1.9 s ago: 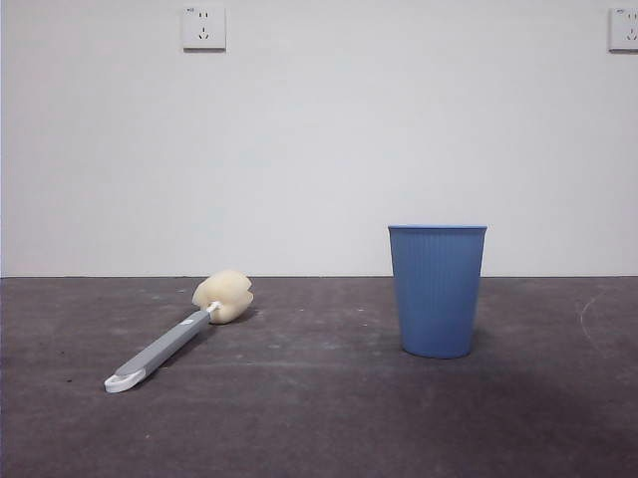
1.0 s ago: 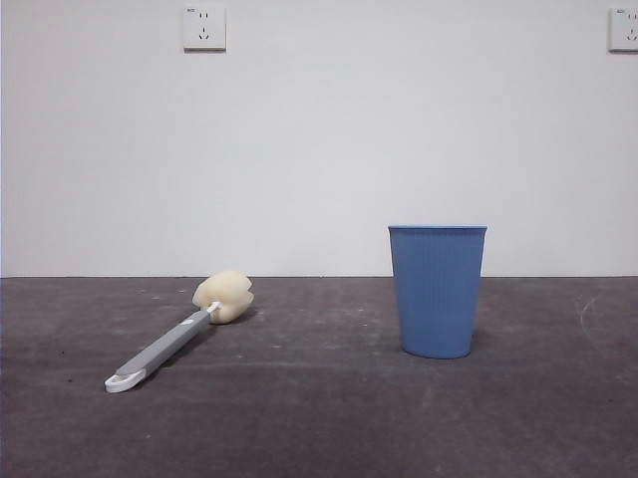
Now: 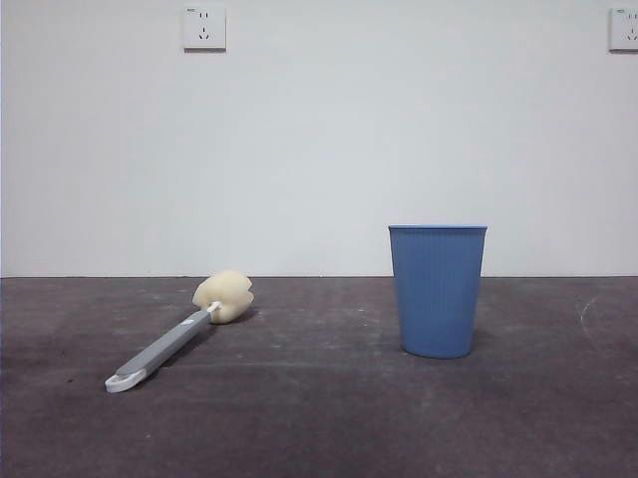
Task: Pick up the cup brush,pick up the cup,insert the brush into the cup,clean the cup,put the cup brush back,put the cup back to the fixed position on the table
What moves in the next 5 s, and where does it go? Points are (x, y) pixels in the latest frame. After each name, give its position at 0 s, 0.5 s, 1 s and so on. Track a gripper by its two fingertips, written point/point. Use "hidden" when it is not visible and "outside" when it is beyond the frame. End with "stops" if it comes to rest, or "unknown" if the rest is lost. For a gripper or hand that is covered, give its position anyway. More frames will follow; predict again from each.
grey-handled sponge cup brush: (186, 329) (186, 329) (186, 329) (186, 329) (186, 329) (195, 324) (204, 155) (190, 62) (174, 35) stops
left gripper: outside (56, 205)/(152, 168) (96, 316)/(198, 318) (87, 353)/(184, 362) (103, 367)/(178, 373) (131, 364)/(156, 371) (131, 188)/(159, 190) (110, 90)/(139, 90) (85, 60)/(116, 62) (79, 64)/(111, 66) (79, 64)/(111, 66)
right gripper: outside outside outside outside outside outside outside outside (483, 257)/(568, 293) (427, 313)/(506, 330) (396, 303)/(460, 313)

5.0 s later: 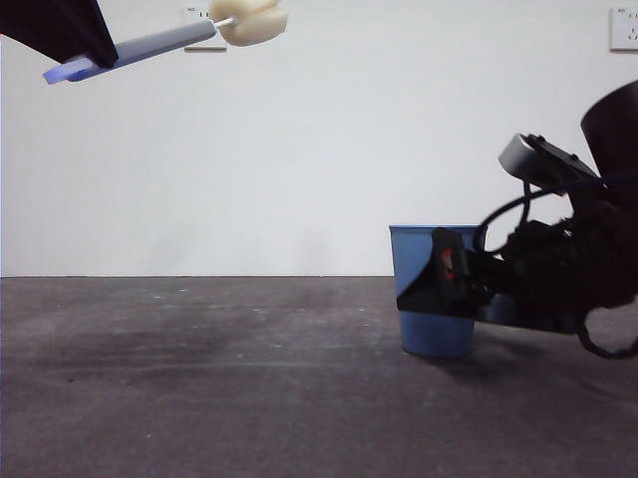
grey-handled sponge cup brush: (176, 38) (177, 38) (176, 44) (168, 69) (164, 118) (226, 201) (257, 222) (292, 250) (220, 248) (213, 221) (306, 252)
blue ribbed plastic cup: (437, 289) (438, 287) (450, 263) (474, 171) (588, 189) (565, 196) (505, 217) (455, 241) (460, 248) (458, 248) (453, 244)
left gripper: (79, 64)/(111, 66) (79, 64)/(111, 66) (71, 67)/(103, 71) (36, 84)/(68, 94) (0, 117)/(0, 132) (4, 196)/(15, 212) (40, 219)/(59, 239) (116, 245)/(139, 266) (22, 229)/(26, 249) (0, 196)/(0, 217) (139, 246)/(161, 267)
right gripper: (397, 304)/(461, 314) (388, 292)/(452, 304) (402, 283)/(464, 294) (430, 204)/(503, 206) (606, 254)/(633, 211) (609, 266)/(592, 219) (547, 285)/(524, 234) (498, 306)/(474, 253) (502, 308)/(479, 257) (504, 308)/(479, 257) (499, 304)/(474, 253)

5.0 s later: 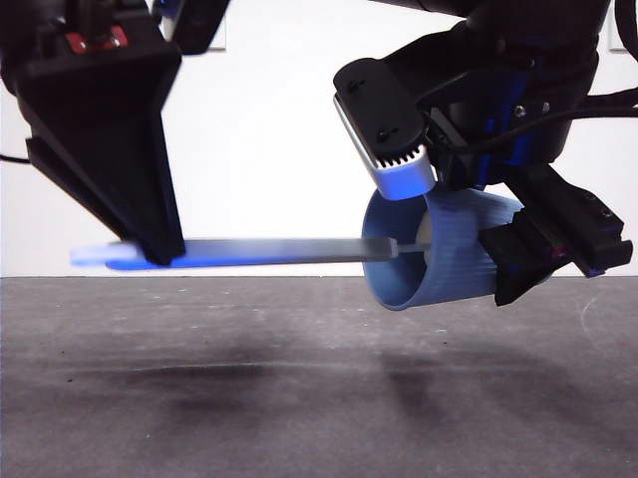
grey-handled sponge cup brush: (309, 251) (237, 280) (113, 175) (155, 148) (182, 219) (200, 296) (198, 328) stops
blue ribbed plastic cup: (454, 244) (448, 245) (460, 214) (464, 46) (470, 0) (474, 0) (480, 0) (480, 0) (480, 0) (431, 0) (385, 69)
left gripper: (145, 244)/(167, 265) (0, 299)/(12, 321) (0, 162)/(0, 174) (70, 164)/(94, 167) (118, 251)/(148, 251) (142, 335)/(171, 336) (141, 366)/(171, 368) (138, 370)/(183, 364) (131, 366)/(202, 349) (128, 218)/(194, 192) (5, 71)/(35, 49)
right gripper: (499, 304)/(475, 253) (490, 307)/(467, 255) (483, 285)/(488, 230) (448, 61)/(500, 49) (443, 0)/(509, 0) (447, 0)/(513, 0) (452, 0)/(518, 0) (452, 0)/(518, 0) (452, 0)/(518, 0) (393, 0)/(462, 0) (337, 102)/(411, 107)

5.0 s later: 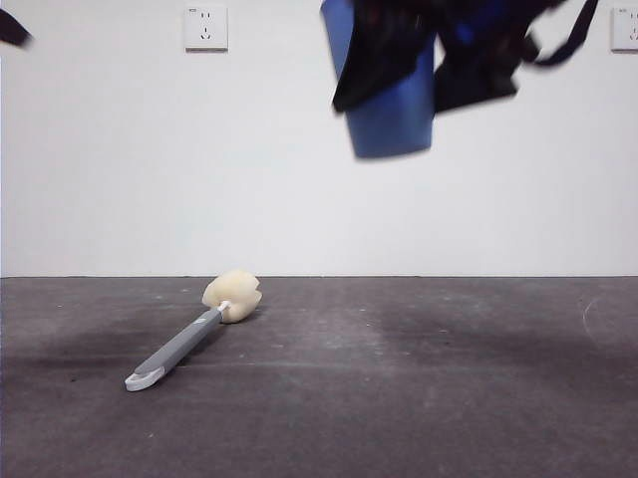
blue ribbed plastic cup: (383, 72) (350, 188) (383, 247) (398, 266) (405, 275) (409, 283) stops
right gripper: (335, 107)/(409, 112) (307, 221)/(374, 221) (344, 276)/(404, 273) (360, 294)/(418, 292) (367, 303)/(424, 302) (371, 330)/(429, 327) (437, 319)/(504, 325) (594, 73)/(616, 78) outside outside outside

